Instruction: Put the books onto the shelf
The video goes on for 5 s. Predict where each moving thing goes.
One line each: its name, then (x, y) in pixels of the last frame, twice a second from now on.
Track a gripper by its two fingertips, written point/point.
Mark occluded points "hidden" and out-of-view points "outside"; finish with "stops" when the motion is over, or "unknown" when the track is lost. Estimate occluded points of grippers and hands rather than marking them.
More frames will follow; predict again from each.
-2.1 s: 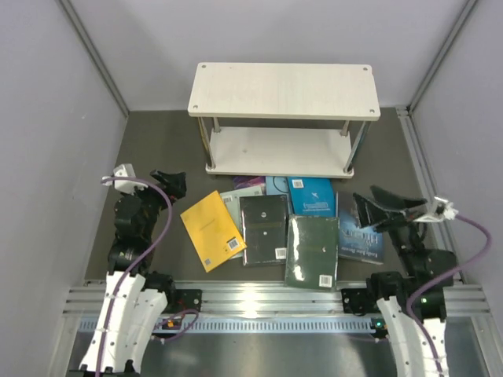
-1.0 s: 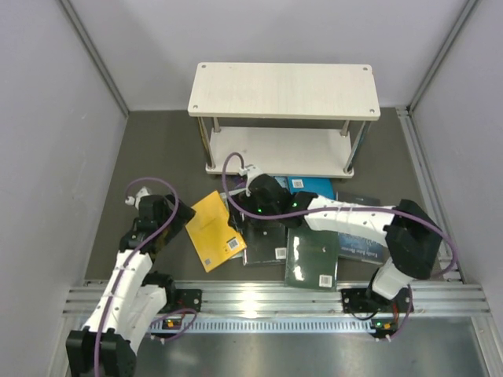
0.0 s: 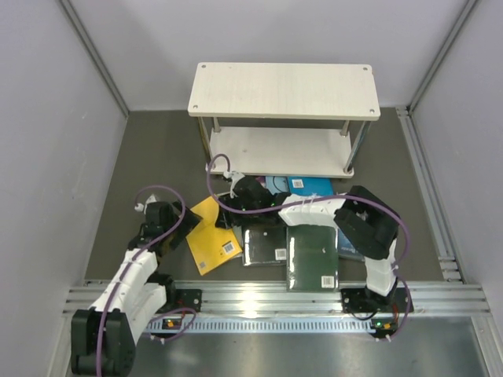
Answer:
yellow book: (209, 235) (211, 236) (229, 235) (262, 208) (254, 184) (247, 159) (241, 144) (242, 147) (245, 149) (242, 148) (236, 148)
robot's left gripper: (185, 235)/(200, 219) (185, 235)/(199, 218) (182, 221)/(196, 205) (184, 218)/(198, 202) (191, 224)/(205, 211) (197, 235)/(210, 221) (198, 233)/(212, 220) stops
robot's right gripper: (216, 226)/(225, 222) (218, 229)/(221, 229) (234, 224)/(236, 224) (279, 191)/(280, 192) (273, 168)/(274, 169) (263, 137)/(263, 139) (253, 136)/(254, 139) (257, 133)/(266, 149) (270, 148)/(273, 151) (264, 146)/(265, 147) (258, 147)/(258, 147)

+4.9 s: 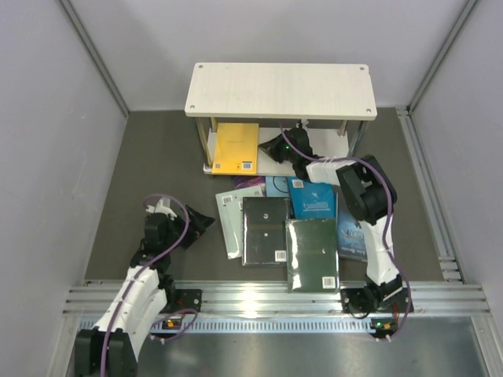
pale green book: (244, 221) (244, 221) (245, 221) (236, 215) (219, 208) (225, 206) (232, 205) (244, 190) (246, 151) (241, 133) (236, 135)
white two-tier shelf: (279, 119) (278, 119) (277, 119) (277, 119) (277, 119) (277, 119) (277, 119) (277, 119) (278, 117) (271, 102) (266, 98)
robot's left gripper: (201, 232)/(214, 219) (213, 227)/(225, 217) (230, 217)/(235, 213) (227, 208)/(230, 207) (201, 197)/(205, 195) (208, 190)/(211, 189) (218, 193)/(220, 191) (202, 198)/(217, 189) (199, 218)/(215, 207) (207, 220)/(221, 210) (210, 218)/(224, 208)
robot's right gripper: (258, 146)/(258, 146) (260, 146)/(271, 156) (276, 167)/(289, 176) (280, 174)/(294, 182) (270, 178)/(285, 184) (260, 202)/(264, 208) (246, 215)/(246, 216) (254, 205)/(254, 206) (255, 160)/(257, 161) (247, 141)/(248, 143) (237, 138)/(246, 143)

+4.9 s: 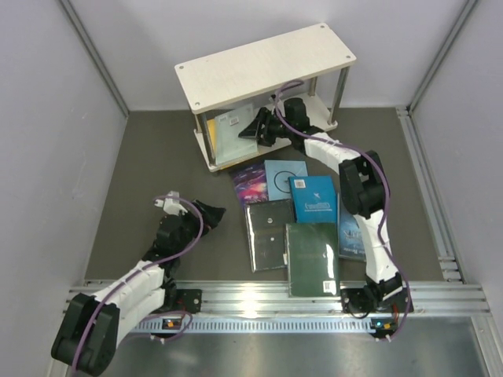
robot's left gripper: (210, 218)/(224, 209) (210, 218)/(225, 208) (211, 218)/(225, 209) (211, 219)/(226, 210) (211, 220)/(226, 210) (211, 220)/(226, 210) (211, 220)/(226, 210) (211, 219)/(226, 209) (203, 162)/(215, 146) (227, 153)/(240, 135) (229, 149)/(241, 132)
robot's right gripper: (238, 137)/(245, 141) (238, 140)/(255, 144) (266, 144)/(273, 146) (255, 134)/(259, 135) (248, 133)/(251, 134) (262, 129)/(265, 131) (259, 136)/(261, 137) (248, 130)/(261, 137) (285, 134)/(306, 141) (312, 204)/(336, 213) (321, 227)/(343, 239)

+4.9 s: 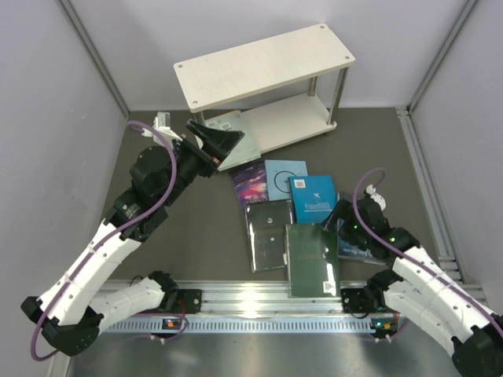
dark green book: (313, 259) (311, 263) (301, 262) (291, 260) (292, 246) (265, 235) (259, 215) (250, 209) (240, 202) (235, 198) (233, 202)
robot's left gripper: (228, 149)/(240, 133) (229, 147)/(241, 130) (239, 148)/(253, 132) (227, 153)/(240, 137) (213, 182)/(232, 171) (233, 192)/(253, 195) (227, 202)/(241, 205) (245, 209)/(245, 210) (238, 203)/(239, 204) (233, 194)/(234, 193) (231, 200)/(232, 198)
robot's right gripper: (322, 225)/(345, 237) (316, 234)/(338, 245) (310, 265)/(335, 275) (301, 276)/(314, 281) (299, 264)/(300, 264) (283, 249)/(284, 249) (275, 233)/(275, 232) (266, 226)/(266, 226) (266, 217)/(275, 214) (268, 227)/(275, 229) (257, 218)/(261, 225)

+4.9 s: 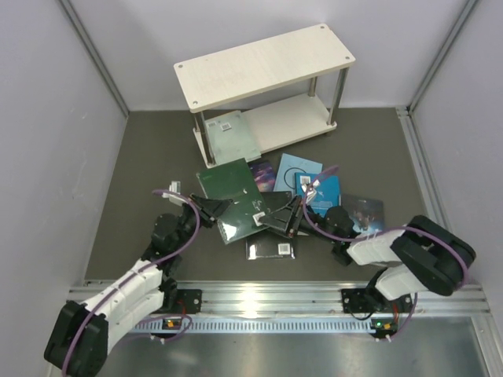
dark green book: (233, 201) (233, 203) (233, 200) (245, 163) (254, 132) (244, 132) (234, 132) (228, 133) stops
robot's left gripper: (231, 200)/(232, 198) (231, 202)/(232, 201) (231, 199)/(231, 197) (220, 205)/(230, 200) (218, 215)/(232, 210) (219, 217)/(234, 211) (219, 215)/(234, 210) (220, 214)/(234, 209) (220, 215)/(234, 210) (243, 219)/(260, 216) (249, 227)/(265, 225)
robot's right gripper: (259, 218)/(263, 223) (255, 216)/(257, 221) (254, 213)/(254, 214) (283, 196)/(283, 197) (271, 148)/(271, 148) (243, 138)/(243, 139) (237, 142)/(241, 147) (231, 138)/(247, 147) (257, 152)/(279, 159) (298, 204)/(322, 208) (312, 213)/(337, 217)

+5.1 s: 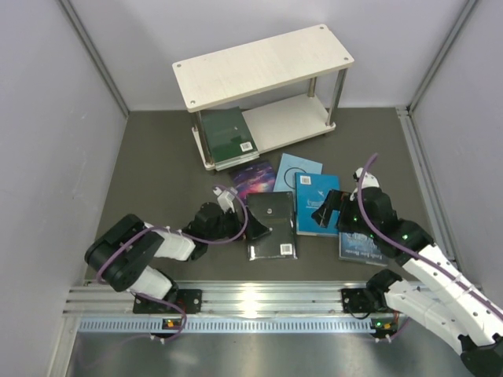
black book: (272, 226) (279, 229) (268, 204) (239, 120) (217, 76) (206, 67) (203, 73) stops
robot's left gripper: (254, 230)/(268, 229) (268, 233)/(270, 232) (255, 211)/(258, 211) (229, 133)/(233, 132) (191, 61)/(192, 58) (188, 69)/(191, 60) (165, 92)/(181, 76) (151, 149)/(171, 134) (231, 222)/(246, 216) (294, 231)/(309, 224) (321, 226)/(324, 223)
robot's right gripper: (313, 214)/(338, 218) (313, 220)/(338, 224) (295, 213)/(314, 215) (305, 202)/(317, 201) (301, 210)/(313, 210) (300, 214)/(312, 214) (300, 216)/(312, 217) (295, 221)/(313, 225) (312, 195)/(339, 201) (321, 196)/(348, 202) (324, 196)/(351, 203)

